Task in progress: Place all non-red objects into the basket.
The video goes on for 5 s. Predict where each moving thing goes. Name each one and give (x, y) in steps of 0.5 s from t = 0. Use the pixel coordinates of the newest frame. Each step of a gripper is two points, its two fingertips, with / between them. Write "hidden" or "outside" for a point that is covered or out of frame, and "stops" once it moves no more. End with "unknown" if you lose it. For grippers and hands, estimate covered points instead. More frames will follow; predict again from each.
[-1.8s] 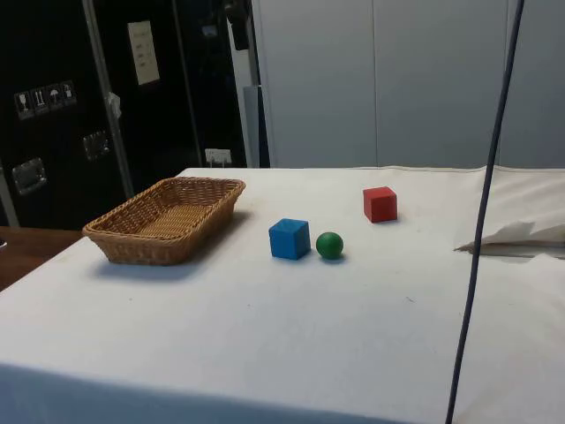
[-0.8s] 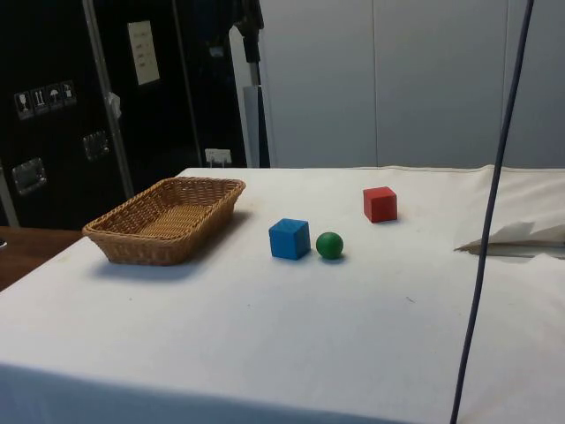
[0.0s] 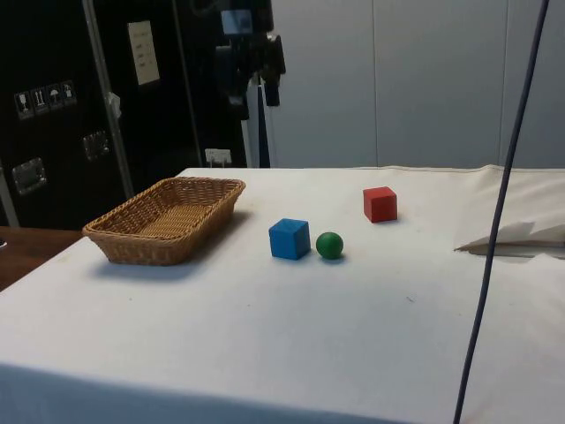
blue cube: (290, 239) (290, 239) (290, 239) (290, 239) (290, 239) (290, 239) (290, 239) (284, 226) (274, 203) (260, 183) (232, 177)
black robot gripper: (242, 117)/(273, 104) (259, 146)/(289, 131) (266, 174)/(296, 157) (268, 197)/(297, 179) (272, 216)/(299, 196) (275, 234)/(302, 212) (281, 243)/(301, 221) (277, 231)/(294, 210) (268, 208)/(285, 188) (254, 188)/(271, 169) (225, 182)/(243, 164)

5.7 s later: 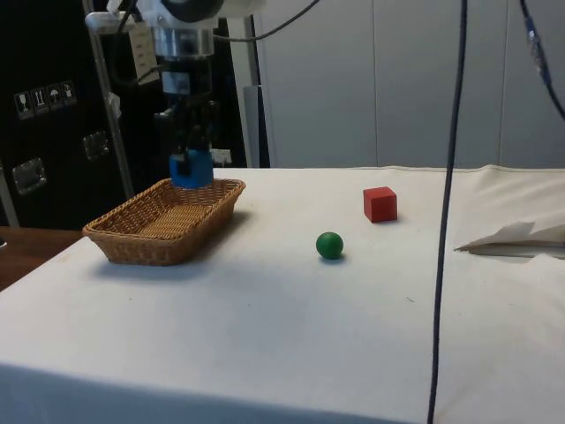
blue cube: (192, 169) (173, 189) (171, 208) (172, 222) stops
black robot gripper: (184, 173)/(203, 155) (165, 194)/(186, 175) (160, 211)/(183, 192) (156, 215)/(185, 198) (150, 204)/(185, 188) (154, 177)/(189, 163) (172, 146)/(204, 135) (193, 117)/(223, 110) (224, 107)/(251, 99) (260, 117)/(282, 105) (290, 138)/(310, 126)

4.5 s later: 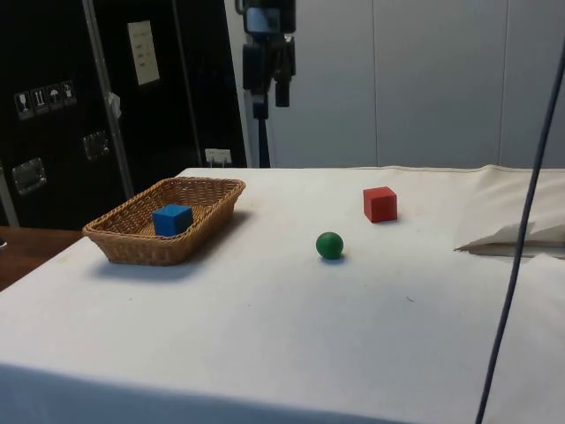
green ball: (329, 246) (329, 246) (329, 246) (329, 246) (329, 246) (329, 246) (329, 246) (335, 240) (334, 230) (331, 201) (313, 172)
black robot gripper: (260, 117)/(282, 105) (290, 138)/(310, 126) (309, 167)/(326, 154) (318, 203)/(334, 185) (322, 226)/(337, 206) (323, 242)/(340, 220) (324, 250)/(342, 228) (333, 255)/(340, 237) (331, 247)/(338, 228) (327, 218)/(335, 200) (308, 188)/(318, 173)

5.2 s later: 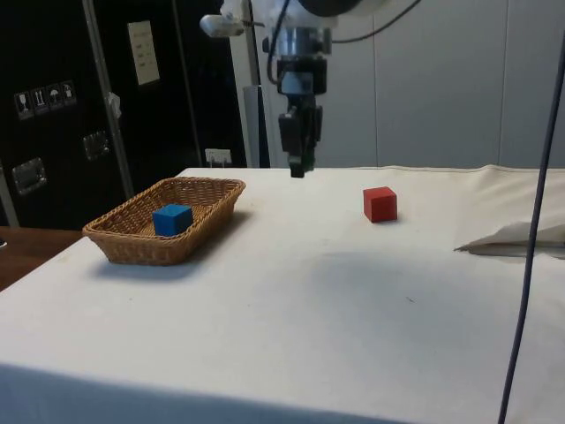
green ball: (302, 160) (273, 146) (248, 145) (224, 149) (207, 161) (203, 173) (200, 185) (200, 196) (215, 200) stops
black robot gripper: (298, 176)/(307, 162) (267, 162)/(279, 148) (241, 160)/(255, 146) (217, 164)/(231, 151) (200, 176)/(213, 163) (197, 188)/(209, 174) (193, 200)/(206, 186) (190, 209)/(204, 194) (185, 208)/(209, 190) (183, 185)/(209, 170) (180, 161)/(208, 149)

